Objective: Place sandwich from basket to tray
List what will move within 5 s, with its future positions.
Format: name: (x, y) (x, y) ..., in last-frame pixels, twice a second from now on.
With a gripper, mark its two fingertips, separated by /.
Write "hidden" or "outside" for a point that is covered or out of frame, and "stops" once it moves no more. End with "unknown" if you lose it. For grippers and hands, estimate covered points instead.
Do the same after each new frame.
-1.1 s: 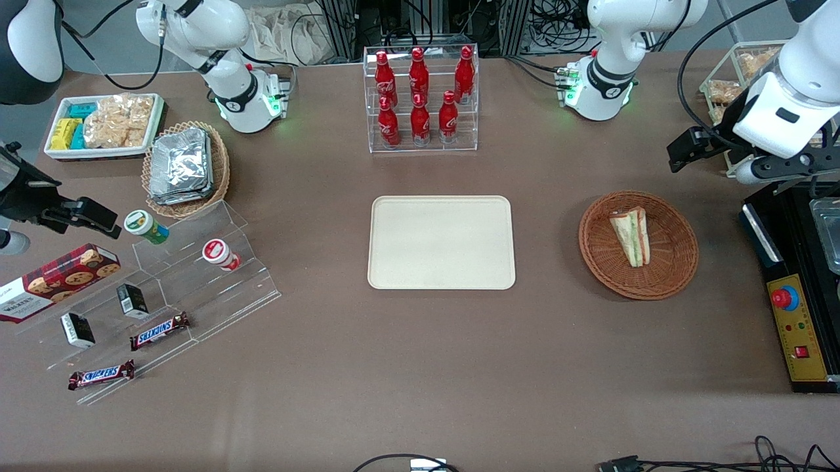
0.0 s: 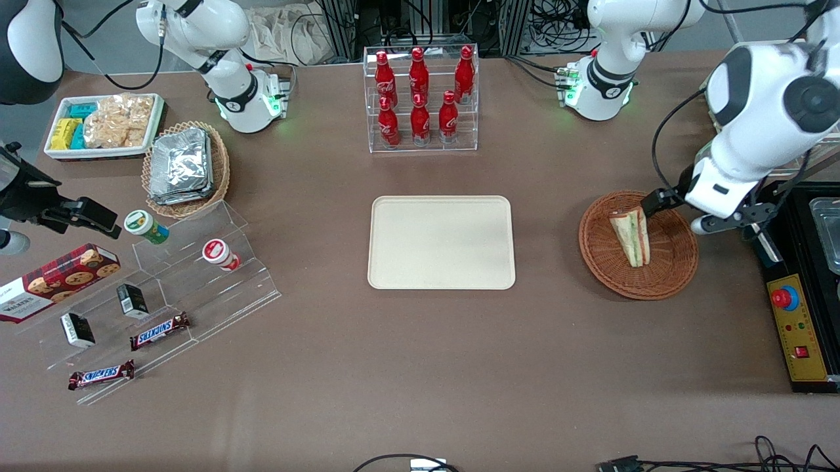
wrapped triangular sandwich: (631, 236) (631, 236) (631, 236) (631, 238) (635, 229) (617, 212) (599, 195) (574, 185) (509, 214) (493, 241) hidden
gripper: (648, 213)/(689, 204) (629, 231)/(663, 221) (619, 238)/(650, 229) (622, 238)/(636, 234) (633, 227)/(639, 225) (684, 178)/(693, 177) (697, 162)/(708, 162) (557, 163)/(568, 162) (501, 194)/(510, 194) (491, 229)/(498, 229) (489, 240)/(496, 240)

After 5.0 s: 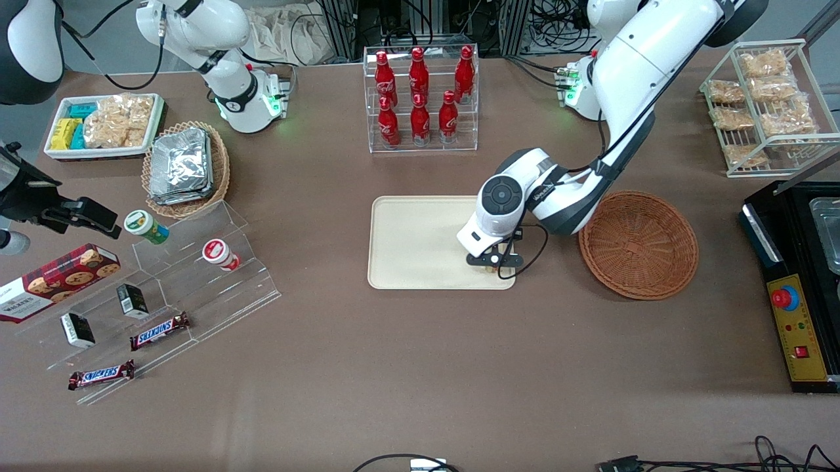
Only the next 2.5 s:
gripper: (489, 241)/(496, 241) (488, 243)/(495, 242) (477, 245)/(506, 242) (485, 236)/(523, 228) (599, 216)/(646, 202) (681, 194)/(730, 184)

